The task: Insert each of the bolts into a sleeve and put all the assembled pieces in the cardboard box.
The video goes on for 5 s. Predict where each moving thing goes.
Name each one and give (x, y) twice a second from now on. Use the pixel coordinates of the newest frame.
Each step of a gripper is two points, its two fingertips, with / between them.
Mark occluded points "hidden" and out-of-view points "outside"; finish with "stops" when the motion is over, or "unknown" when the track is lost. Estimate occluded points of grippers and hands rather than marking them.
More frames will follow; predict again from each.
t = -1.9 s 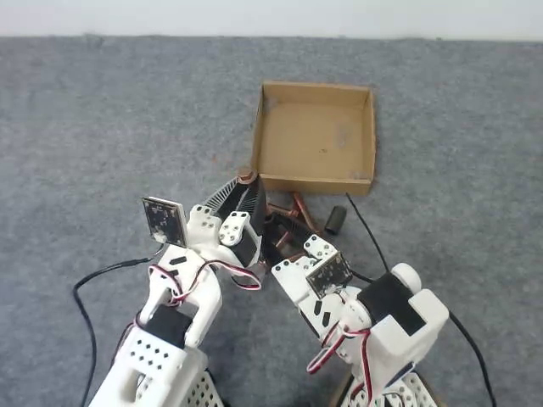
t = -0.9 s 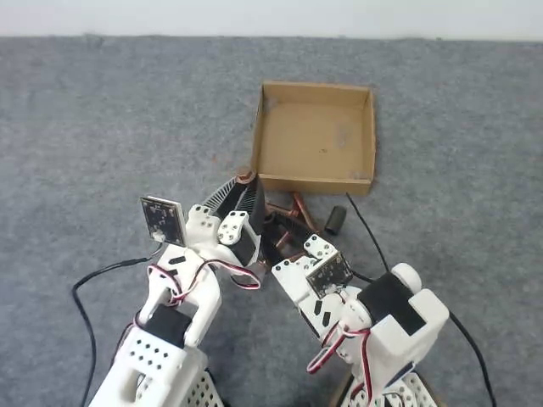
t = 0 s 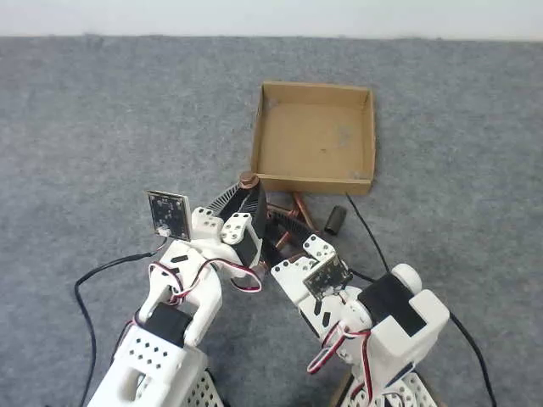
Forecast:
copper bolt: (251, 196) (259, 209) (262, 217) (265, 218) (275, 220) (279, 222) (293, 215) (336, 164) (361, 113) (363, 120) (362, 140)
black sleeve: (267, 223) (266, 223) (266, 223) (267, 222) (276, 221) (279, 221) (292, 213) (336, 162) (361, 113) hidden hidden
left gripper: (241, 181)/(259, 180) (247, 196)/(266, 192) (249, 205)/(277, 205) (246, 203)/(284, 204) (242, 196)/(274, 198) (216, 194)/(246, 193) (173, 206)/(201, 198) (150, 216)/(162, 212) (149, 216)/(157, 215) stops
right gripper: (260, 227)/(271, 213) (259, 227)/(271, 214) (259, 227)/(271, 214) (260, 226)/(274, 213) (268, 222)/(283, 208) (271, 219)/(288, 207) (284, 210)/(301, 198) (327, 156)/(347, 149) (351, 104)/(372, 101) (351, 106)/(372, 104) (352, 138)/(370, 137)

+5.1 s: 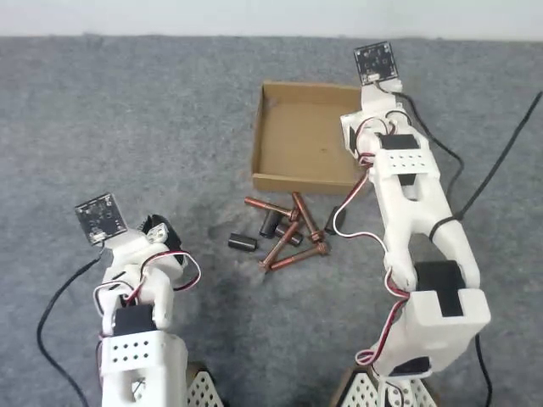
black sleeve: (335, 220) (335, 220) (335, 220) (335, 220) (335, 220) (335, 220) (336, 220) (338, 221) (344, 224) (353, 229) (382, 256)
right gripper: (352, 146)/(370, 144) (355, 154)/(378, 152) (367, 174)/(391, 171) (358, 226)/(384, 222) (345, 222)/(372, 219) (333, 217)/(360, 217) (328, 218)/(354, 218) (331, 219)/(350, 219) (337, 222)/(353, 222) (344, 226)/(362, 226) (373, 254)/(390, 255)

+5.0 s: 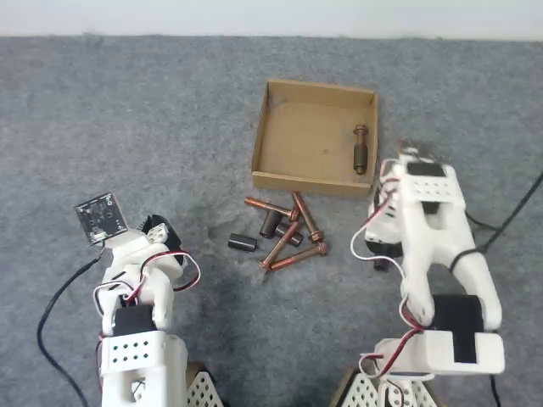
black sleeve: (382, 256) (396, 251) stops
copper bolt: (280, 246) (280, 246) (280, 246) (280, 246) (280, 246) (280, 245) (279, 244) hidden (182, 194) hidden hidden
left gripper: (149, 216)/(157, 215) (161, 220)/(171, 218) (200, 230)/(216, 231) (239, 244)/(263, 248) (271, 259)/(298, 269) (265, 247)/(283, 256) (265, 244)/(276, 251) (258, 240)/(269, 246) (181, 205)/(193, 200) (194, 220)/(205, 213) (194, 224)/(206, 222)
right gripper: (373, 254)/(390, 255) (389, 246)/(406, 250) stops

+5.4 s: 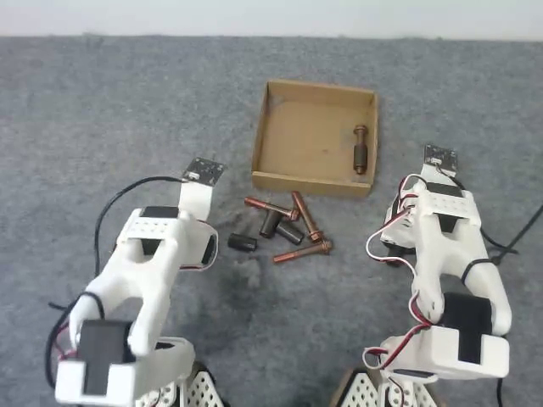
black sleeve: (396, 252) (396, 252) (396, 252) (396, 252) (396, 251) (396, 250) (396, 250) (396, 250) (396, 250) (396, 250) (400, 241)
copper bolt: hidden hidden (207, 212) (207, 212) hidden hidden hidden (219, 200) (213, 200) (212, 200) (206, 208)
left gripper: (193, 228)/(206, 229) (208, 212)/(223, 215) (200, 192)/(219, 203) (200, 214)/(210, 236) (201, 200)/(210, 218) (202, 187)/(211, 200) (211, 186)/(223, 193) (213, 188)/(228, 189) (206, 188)/(220, 187) (205, 188)/(219, 187) (198, 196)/(211, 194)
right gripper: (389, 248)/(406, 252) (389, 248)/(406, 252) (389, 248)/(406, 252) (389, 248)/(406, 252) (389, 247)/(406, 251) (389, 246)/(406, 250) (389, 246)/(406, 250) (389, 246)/(406, 250) (389, 246)/(406, 250) (389, 246)/(406, 250) (392, 236)/(409, 240)

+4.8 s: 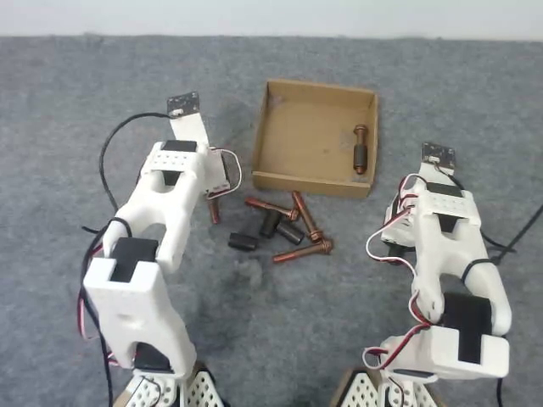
black sleeve: (396, 250) (405, 227) hidden (367, 127) (351, 133) (326, 160) (302, 198) (295, 205) (282, 214) (274, 220) (271, 223)
copper bolt: (211, 200) (197, 219) (197, 220) (197, 220) (197, 220) (197, 220) (197, 220) (208, 150) (246, 156) (258, 162) (252, 166)
left gripper: (204, 188)/(217, 187) (189, 207)/(203, 205) (190, 208)/(204, 207) (190, 208)/(204, 207) (190, 208)/(204, 207) (190, 208)/(204, 207) (190, 208)/(204, 207) (201, 135)/(216, 135) (239, 142)/(255, 142) (251, 148)/(266, 149) (244, 152)/(260, 153)
right gripper: (389, 246)/(406, 250) (397, 221)/(414, 226) (408, 176)/(425, 180) (372, 134)/(391, 137) (341, 127)/(361, 126) (316, 154)/(336, 150) (292, 192)/(310, 185) (285, 201)/(303, 193) (274, 211)/(290, 203) (267, 218)/(281, 208) (263, 221)/(277, 211)

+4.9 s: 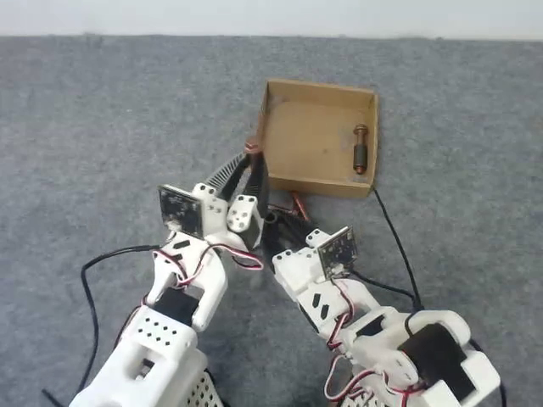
copper bolt: (254, 167) (251, 171) (251, 177) (250, 176) (251, 180) (254, 189) (260, 196) (262, 199) (263, 201) stops
left gripper: (245, 153)/(261, 153) (242, 158)/(257, 159) (243, 165)/(257, 165) (241, 165)/(256, 165) (241, 170)/(256, 169) (244, 179)/(260, 179) (250, 186)/(265, 187) (253, 188)/(267, 189) (255, 191)/(269, 192) stops

